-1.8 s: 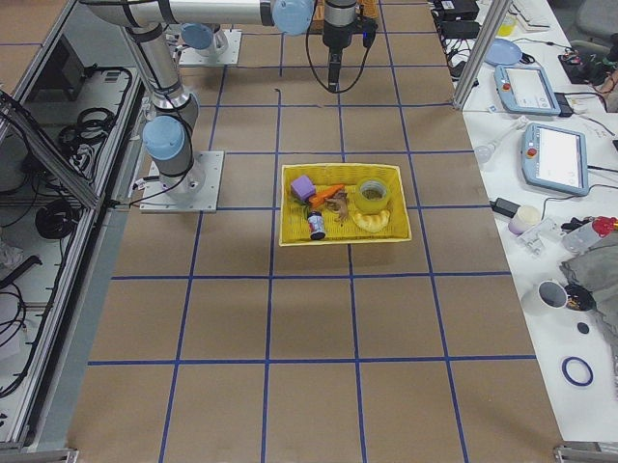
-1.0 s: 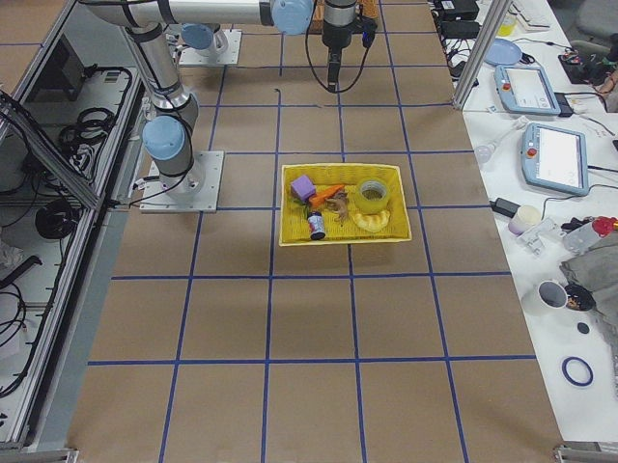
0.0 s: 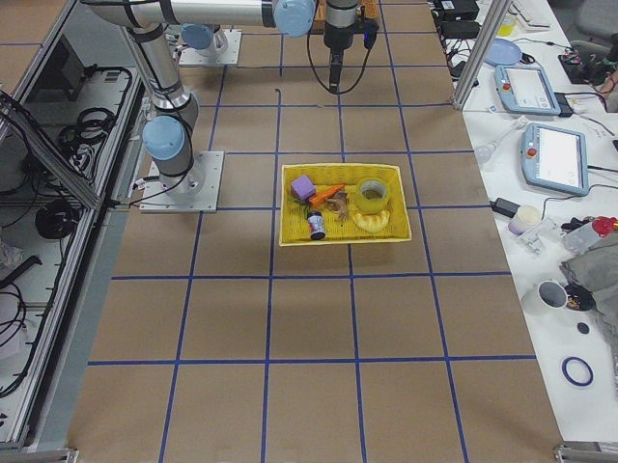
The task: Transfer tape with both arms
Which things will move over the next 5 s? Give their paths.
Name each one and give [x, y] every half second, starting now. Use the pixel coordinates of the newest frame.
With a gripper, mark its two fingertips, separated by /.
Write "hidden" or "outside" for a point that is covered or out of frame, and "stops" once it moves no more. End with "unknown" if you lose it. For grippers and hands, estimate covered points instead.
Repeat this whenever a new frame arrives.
yellow tape roll: [372, 195] [372, 195] [372, 195] [372, 195] [372, 195] [372, 195] [371, 196] [371, 196] [371, 197] [370, 198] [362, 178]
robot's right gripper: [335, 73]/[333, 92] [334, 74]/[332, 93] [334, 74]/[333, 92] [345, 93]/[351, 112] [357, 130]/[372, 149] [354, 161]/[375, 175] [352, 180]/[373, 194] [347, 183]/[368, 196] [350, 188]/[362, 196] [355, 188]/[360, 191] [354, 159]/[359, 163]

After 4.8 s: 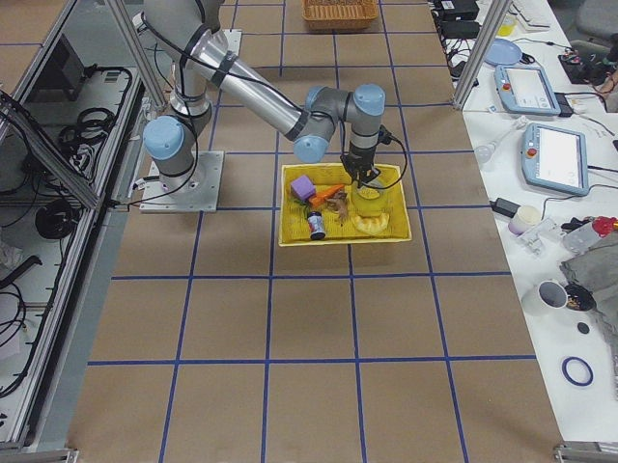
yellow tape roll: [369, 199] [353, 153] [337, 108] [326, 94] [316, 90] [308, 88] stops
robot's left gripper: outside/[335, 0] outside/[335, 0] outside/[335, 1] outside/[335, 1] outside/[335, 1] outside/[335, 2] outside/[335, 2] outside/[329, 9] [317, 34]/[318, 46] [307, 67]/[306, 78] [306, 75]/[305, 87]
robot's right gripper: [354, 178]/[359, 182] [353, 130]/[357, 134] [335, 92]/[337, 96] [317, 79]/[318, 83] [309, 79]/[310, 82] [305, 77]/[306, 81] [313, 65]/[316, 79] [336, 78]/[339, 95] [346, 90]/[347, 108] [339, 80]/[339, 98] [335, 80]/[336, 99]

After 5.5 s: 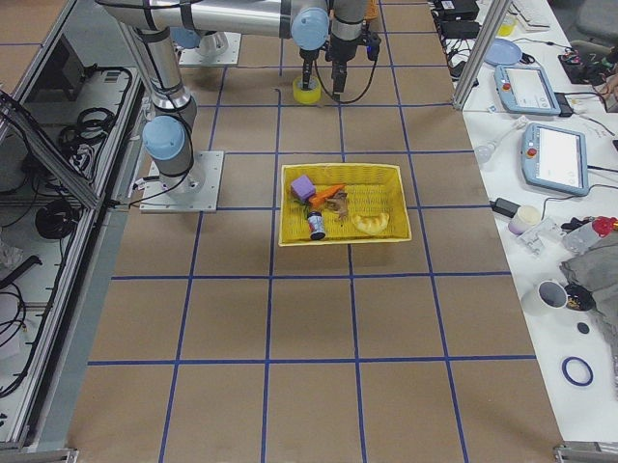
yellow tape roll: [307, 90] [311, 80] [323, 57] [333, 36] hidden hidden hidden hidden hidden hidden hidden
robot's left gripper: [307, 81]/[305, 90] [312, 77]/[311, 80] [321, 52]/[320, 55] [326, 18]/[325, 21] outside outside [336, 0]/[335, 3] outside outside outside/[343, 2] outside

